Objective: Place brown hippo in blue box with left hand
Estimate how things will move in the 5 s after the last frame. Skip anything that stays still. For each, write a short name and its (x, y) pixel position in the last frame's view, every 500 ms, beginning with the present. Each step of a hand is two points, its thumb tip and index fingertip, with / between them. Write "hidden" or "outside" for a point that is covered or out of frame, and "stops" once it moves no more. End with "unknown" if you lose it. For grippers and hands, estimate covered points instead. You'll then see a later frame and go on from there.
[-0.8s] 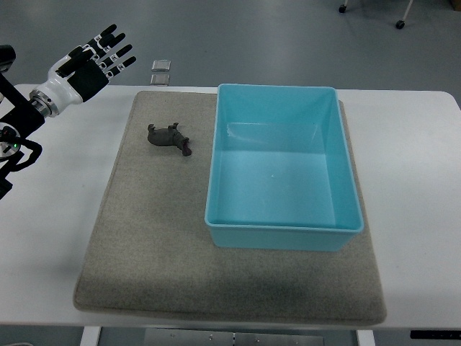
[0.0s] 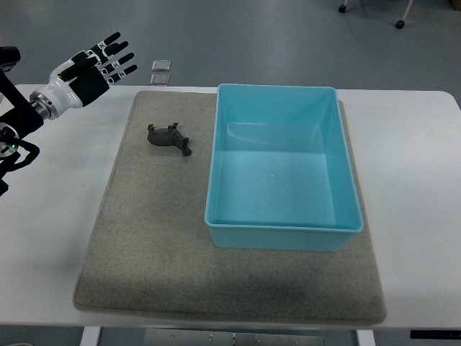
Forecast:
left robot hand: (96, 61)/(120, 34) (117, 84)/(136, 47) (138, 106)/(152, 60) (153, 126)/(165, 74) (158, 141)/(174, 90) (162, 145)/(179, 103) (167, 143)/(180, 114) (169, 141)/(180, 123) (169, 139)/(177, 127) (167, 135)/(175, 124) (167, 133)/(174, 123)

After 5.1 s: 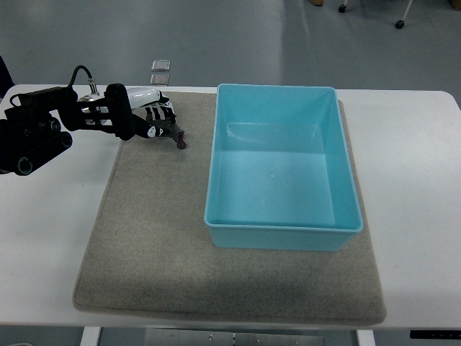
brown toy hippo: (166, 130) (163, 123) (159, 103) (194, 78) (250, 115) (271, 139) (293, 155) (311, 169) stops
left robot hand: (167, 133)/(174, 123) (162, 124)/(169, 116) (157, 102)/(165, 94) (192, 74)/(203, 67) (249, 112)/(260, 106) (265, 130)/(277, 119) (263, 110)/(281, 69) (252, 86)/(273, 23) (201, 43)/(202, 1) (142, 52)/(167, 17) (117, 48)/(142, 19)

